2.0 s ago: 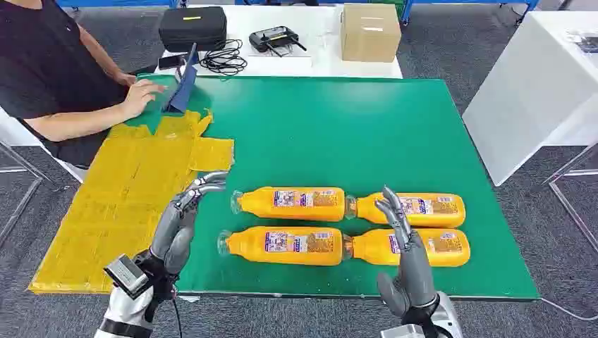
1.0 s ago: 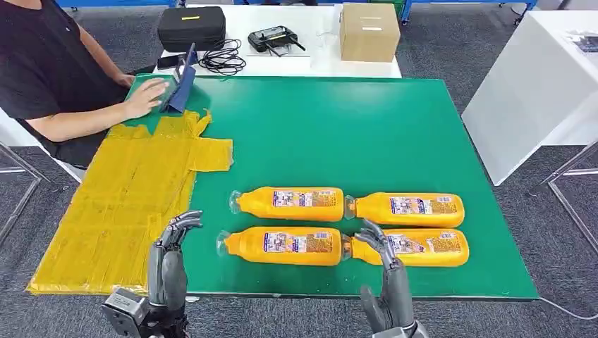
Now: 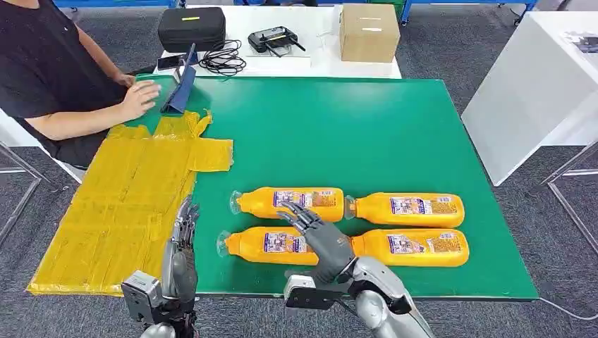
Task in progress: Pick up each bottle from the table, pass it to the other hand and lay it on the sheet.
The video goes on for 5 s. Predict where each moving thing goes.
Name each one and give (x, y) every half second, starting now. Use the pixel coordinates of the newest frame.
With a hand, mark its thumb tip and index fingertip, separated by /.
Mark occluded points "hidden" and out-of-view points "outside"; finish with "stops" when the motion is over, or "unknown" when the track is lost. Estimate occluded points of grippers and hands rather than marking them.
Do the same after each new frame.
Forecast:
orange detergent bottle: (283, 246) (283, 246) (283, 246) (280, 241) (273, 243) (260, 228) (231, 238) (203, 250) (188, 248) (177, 243) (164, 238)
left robot hand: (192, 245)/(198, 207) (190, 249)/(197, 212) (187, 252)/(193, 215) (191, 246)/(198, 207) (175, 265)/(162, 209) (175, 270)/(167, 218) (202, 257)/(191, 223) (218, 263)/(199, 226) (214, 260)/(190, 225) (207, 253)/(175, 220) (190, 252)/(185, 200)
right robot hand: (289, 274)/(278, 213) (294, 272)/(280, 218) (297, 271)/(283, 222) (297, 260)/(286, 220) (292, 256)/(280, 225) (271, 275)/(279, 225) (246, 291)/(250, 233) (224, 303)/(223, 242) (222, 301)/(212, 240) (259, 264)/(244, 211) (310, 202)/(300, 153)
human hand on the left: (143, 84)/(159, 84) (135, 75)/(146, 79) (101, 47)/(108, 53) (92, 41)/(109, 36) (82, 53)/(97, 59) (75, 36)/(91, 42) (62, 26)/(79, 31) (88, 35)/(104, 37) (107, 46)/(126, 42) (109, 51)/(130, 50) (110, 54)/(132, 52)
human hand on the right: (135, 78)/(139, 86) (133, 73)/(139, 81) (140, 63)/(152, 69) (108, 44)/(122, 55) (107, 23)/(121, 32) (95, 30)/(114, 42) (109, 30)/(130, 41) (89, 22)/(108, 32) (72, 10)/(86, 20) (70, 6)/(84, 16) (78, 15)/(92, 24)

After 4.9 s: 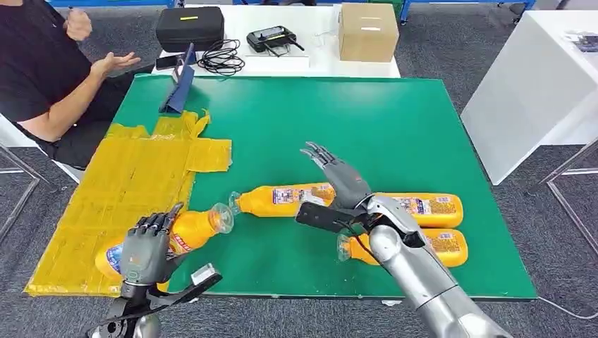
orange detergent bottle: (161, 244) (178, 217) (178, 204) (178, 204) (175, 205) (146, 207) (62, 197) (34, 130) (173, 45) (229, 46) (231, 48)
orange detergent bottle: (289, 200) (293, 190) (299, 190) (301, 190) (305, 192) (308, 194) (314, 167) (253, 176) (181, 227) (175, 250) (187, 251)
orange detergent bottle: (405, 247) (406, 247) (406, 247) (406, 247) (406, 249) (408, 255) stops
orange detergent bottle: (405, 209) (407, 210) (407, 210) (410, 212) (414, 214) stops
left robot hand: (187, 256)/(180, 204) (203, 234)/(202, 188) (198, 239)/(205, 191) (202, 236)/(203, 191) (184, 214)/(191, 174) (139, 194)/(177, 158) (122, 204)/(172, 173) (154, 233)/(192, 200) (182, 259)/(200, 201) (192, 272)/(208, 217) (207, 274)/(212, 221)
right robot hand: (309, 199)/(301, 150) (311, 214)/(299, 163) (325, 232)/(313, 183) (328, 232)/(316, 182) (330, 231)/(327, 188) (332, 229)/(337, 193) (326, 219)/(343, 179) (278, 231)/(294, 181) (236, 273)/(235, 215) (229, 291)/(222, 235) (233, 288)/(227, 230)
human hand on the left: (110, 54)/(134, 53) (107, 52)/(126, 46) (108, 61)/(124, 54) (131, 94)/(146, 97) (166, 152)/(186, 157) (152, 191)/(176, 198) (88, 180)/(81, 198) (21, 110)/(15, 133) (153, 15)/(166, 28) (220, 24)/(231, 37) (180, 41)/(197, 50)
human hand on the right: (75, 9)/(89, 18) (93, 39)/(103, 49) (97, 49)/(107, 59) (104, 56)/(111, 66) (109, 63)/(117, 73) (112, 68)/(122, 79) (111, 67)/(119, 78) (118, 60)/(124, 72) (121, 61)/(126, 70) outside outside

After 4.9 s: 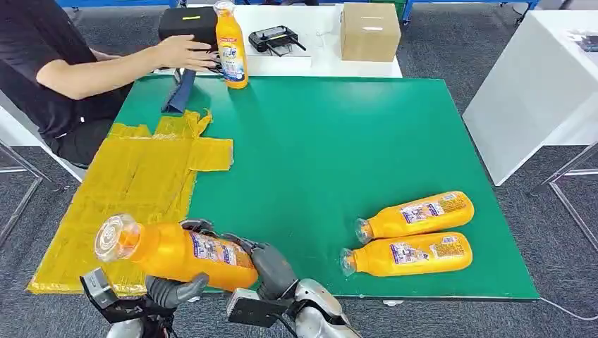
orange detergent bottle: (231, 48) (231, 48) (231, 48) (231, 48) (231, 48) (231, 48) (231, 48) (229, 51) (206, 61) (208, 49) (207, 47)
orange detergent bottle: (181, 255) (208, 237) (174, 225) (160, 215) (166, 213) (170, 217) (145, 209) (67, 193) (34, 120) (165, 50) (210, 60)
orange detergent bottle: (409, 256) (409, 256) (409, 256) (409, 256) (409, 256) (409, 256) (409, 256) (404, 254) (376, 229) (315, 227) (300, 221)
orange detergent bottle: (417, 217) (417, 217) (417, 217) (417, 217) (417, 217) (417, 217) (417, 217) (408, 208) (381, 196) (389, 193) (389, 193)
left robot hand: (206, 277)/(211, 224) (210, 263)/(214, 211) (188, 246)/(185, 196) (175, 231)/(165, 185) (160, 213)/(132, 173) (143, 203)/(101, 166) (138, 201)/(95, 162) (148, 190)/(109, 153) (161, 146)/(121, 108) (174, 176)/(144, 147) (197, 217)/(180, 175)
right robot hand: (231, 293)/(222, 237) (241, 268)/(244, 200) (303, 251)/(304, 182) (369, 250)/(363, 187) (405, 263)/(393, 204) (421, 273)/(404, 213) (436, 277)/(419, 227) (421, 275)/(415, 227) (382, 251)/(389, 212) (319, 262)/(333, 222) (292, 255)/(326, 219)
human hand on the left: (192, 36)/(211, 46) (129, 61)/(141, 68) (120, 93)/(130, 99) (121, 106)/(131, 112) (111, 72)/(120, 80) (158, 132)/(172, 139) (179, 189)/(182, 203) (99, 176)/(89, 196) (19, 97)/(24, 107) (130, 18)/(157, 18) (184, 35)/(204, 38)
human hand on the right: outside (120, 63)/(128, 73) (143, 62)/(151, 70) (156, 62)/(163, 69) (156, 62)/(163, 69) (156, 62)/(163, 69) (156, 62)/(163, 69) (155, 64)/(162, 72) (131, 77)/(138, 83) outside outside

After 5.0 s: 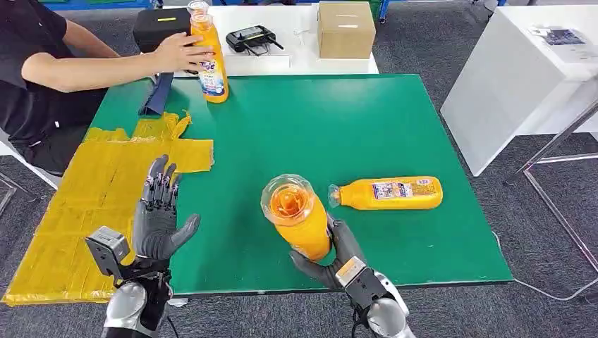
orange detergent bottle: (300, 221) (252, 253) (258, 235) (264, 216) (264, 203) (239, 210) (213, 216) (192, 221) (177, 222) (162, 223) (159, 234)
left robot hand: (197, 217)/(180, 175) (206, 238)/(193, 178) (211, 241)/(199, 180) (216, 243)/(205, 181) (219, 245)/(209, 182) (217, 244)/(205, 180) (214, 242)/(201, 178) (209, 239)/(189, 180) (199, 234)/(165, 190) (190, 229)/(141, 199) (190, 240)/(181, 203)
right robot hand: (292, 255)/(326, 219) (264, 287)/(265, 229) (267, 270)/(275, 216) (270, 253)/(285, 203) (268, 241)/(288, 196) (246, 249)/(263, 208) (224, 258)/(238, 220) (219, 262)/(228, 221) (240, 258)/(240, 207) (260, 255)/(253, 192) (331, 213)/(325, 150)
human hand on the left: (184, 35)/(204, 38) (155, 42)/(164, 49) (150, 45)/(159, 53) (146, 48)/(154, 56) (140, 50)/(149, 59) (131, 50)/(141, 60) (122, 50)/(133, 60) (111, 49)/(123, 60) (96, 49)/(109, 59) (81, 49)/(95, 58) (99, 70)/(111, 77)

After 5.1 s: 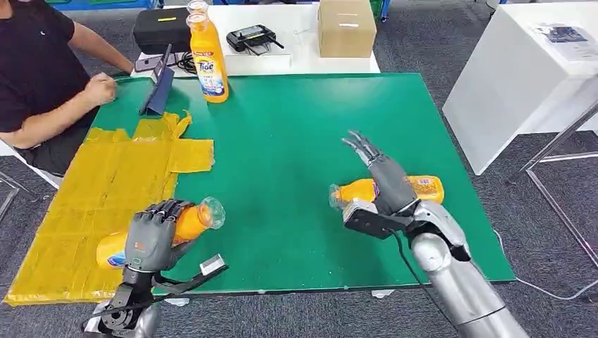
orange detergent bottle: (159, 237) (192, 232) (200, 198) (210, 171) (219, 154) (208, 170) (171, 185) (95, 187) (52, 150) (135, 82) (199, 75)
orange detergent bottle: (389, 193) (392, 194) (389, 193) (391, 194) (400, 200) (409, 202) (416, 205) (417, 207) (419, 213) (420, 218) (377, 189)
left robot hand: (191, 243)/(192, 204) (217, 247)/(234, 216) (215, 236)/(228, 199) (206, 216)/(199, 173) (188, 181)/(138, 135) (187, 178)/(128, 131) (189, 181)/(129, 135) (187, 183)/(126, 139) (186, 183)/(127, 139) (195, 177)/(139, 132) (211, 188)/(184, 157)
right robot hand: (348, 203)/(342, 140) (356, 170)/(347, 120) (357, 193)/(347, 142) (362, 212)/(353, 162) (373, 224)/(368, 179) (386, 227)/(381, 183) (400, 226)/(395, 182) (419, 226)/(414, 183) (438, 233)/(430, 190) (443, 242)/(438, 201) (396, 224)/(409, 188)
human hand on the left: (105, 75)/(116, 82) (110, 74)/(121, 81) (109, 76)/(119, 82) (138, 91)/(149, 99) (212, 126)/(226, 139) (221, 152)/(229, 168) (191, 169)/(192, 188) (110, 172)/(101, 195) (46, 130)/(43, 153) (117, 56)/(133, 69) (199, 62)/(211, 72)

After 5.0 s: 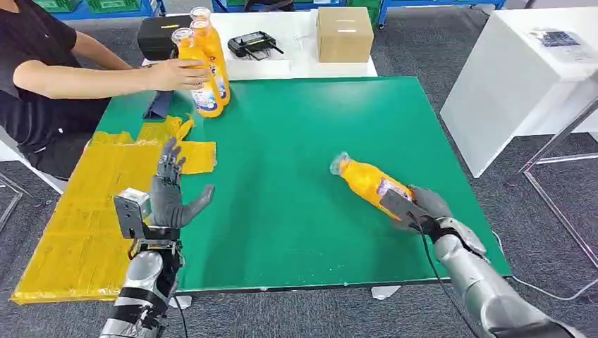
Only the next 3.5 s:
orange detergent bottle: (377, 189) (263, 175) (209, 201) (200, 209) (192, 217) (184, 207) (157, 221) (157, 213)
left robot hand: (211, 188)/(184, 157) (234, 216)/(216, 176) (232, 227)/(211, 169) (228, 226)/(212, 181) (223, 225)/(213, 192) (197, 224)/(189, 176) (178, 233)/(173, 191) (187, 235)/(185, 195)
right robot hand: (396, 224)/(409, 188) (283, 210)/(301, 168) (237, 237)/(247, 190) (231, 245)/(237, 196) (225, 252)/(228, 202) (258, 247)/(250, 187) (284, 237)/(277, 171) (295, 232)/(291, 165)
human hand on the left: (199, 62)/(211, 72) (196, 63)/(208, 73) (92, 56)/(102, 67) (97, 80)/(107, 89) (103, 104)/(112, 111) stops

